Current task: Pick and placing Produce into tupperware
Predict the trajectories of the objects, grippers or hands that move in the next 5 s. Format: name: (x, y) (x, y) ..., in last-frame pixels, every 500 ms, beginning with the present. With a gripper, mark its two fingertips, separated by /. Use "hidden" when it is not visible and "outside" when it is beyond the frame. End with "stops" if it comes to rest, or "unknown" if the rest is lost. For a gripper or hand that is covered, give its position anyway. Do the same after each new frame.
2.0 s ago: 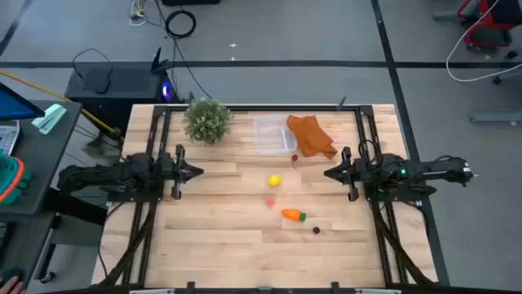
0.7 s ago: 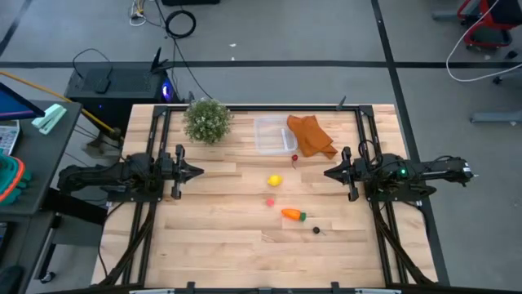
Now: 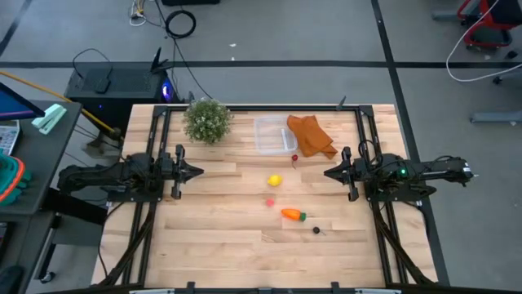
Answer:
robot's left gripper: (204, 171)/(204, 172) (204, 171)/(204, 173) (204, 171)/(204, 173) (204, 171)/(204, 172) (204, 171)/(204, 173) (204, 170)/(203, 172) (203, 169)/(203, 170) (202, 167)/(202, 168) (192, 137)/(192, 137) (180, 125)/(179, 125) (212, 121)/(213, 122)
robot's right gripper: (324, 174)/(324, 174) (324, 174)/(324, 174) (324, 174)/(324, 174) (324, 174)/(324, 174) (324, 174)/(324, 174) (324, 174)/(324, 174) (324, 173)/(324, 173) (324, 173)/(324, 173) (324, 162)/(324, 162) (340, 132)/(339, 132) (359, 113)/(358, 112)

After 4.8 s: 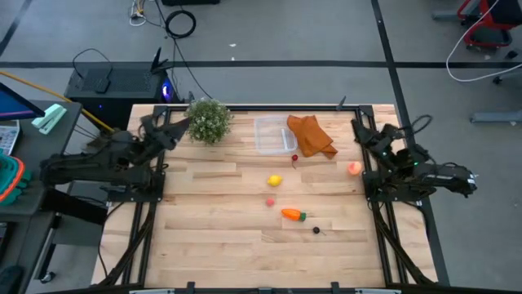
robot's left gripper: (194, 118)/(195, 119) (229, 113)/(230, 115) (246, 115)/(246, 116) (244, 119)/(245, 121) stops
robot's right gripper: (353, 119)/(352, 119) (355, 113)/(357, 111) (349, 130)/(353, 125) (360, 144)/(364, 141) (362, 159)/(367, 157) (356, 162)/(368, 158) (350, 160)/(364, 157) (346, 161)/(360, 158) (342, 167)/(356, 165) (341, 169)/(355, 167) (345, 177)/(354, 168)

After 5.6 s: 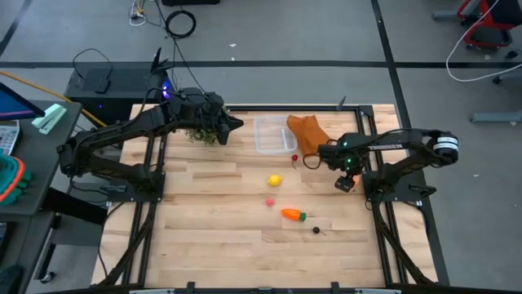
robot's right gripper: (350, 185)/(357, 173) (350, 186)/(356, 174) (352, 187)/(358, 176) (352, 186)/(357, 177) (350, 184)/(355, 175) (336, 171)/(342, 162) (318, 161)/(323, 152) (297, 143)/(302, 135) (280, 130)/(285, 122) (273, 127)/(279, 120) (275, 124)/(281, 117)

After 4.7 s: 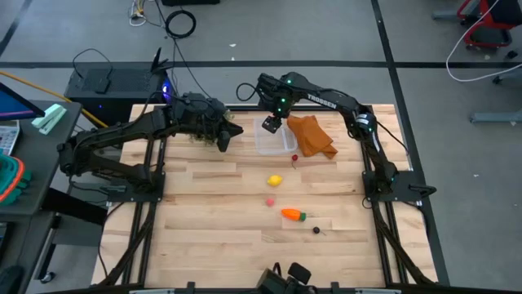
robot's right gripper: (274, 127)/(279, 119) (276, 127)/(282, 120) (276, 132)/(281, 125) (277, 134)/(282, 127) (276, 135)/(282, 128) (275, 136)/(281, 129) (277, 140)/(282, 134) (278, 140)/(283, 133) (280, 138)/(286, 129) (281, 130)/(288, 119) (282, 127)/(289, 116)

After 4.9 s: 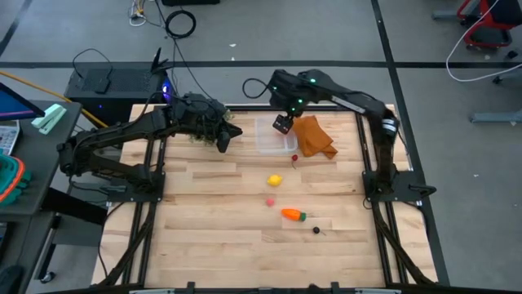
robot's right gripper: (282, 125)/(289, 114) (289, 153)/(294, 140) (308, 173)/(314, 159) (323, 206)/(330, 194) (327, 230)/(331, 217) (321, 238)/(323, 223) (319, 239)/(321, 225) (319, 239)/(321, 225) (318, 238)/(319, 225) stops

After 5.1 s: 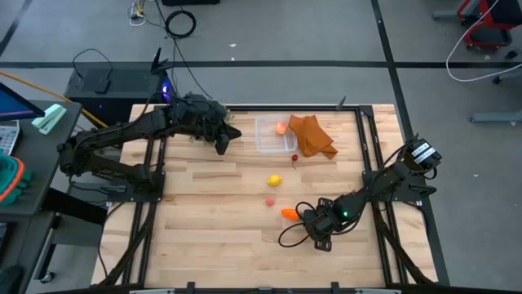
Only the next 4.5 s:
robot's right gripper: (315, 236)/(316, 223) (315, 235)/(316, 224) (316, 234)/(316, 227) (316, 234)/(317, 229) (315, 234)/(316, 230) (315, 234)/(315, 229) (315, 236)/(315, 231) stops

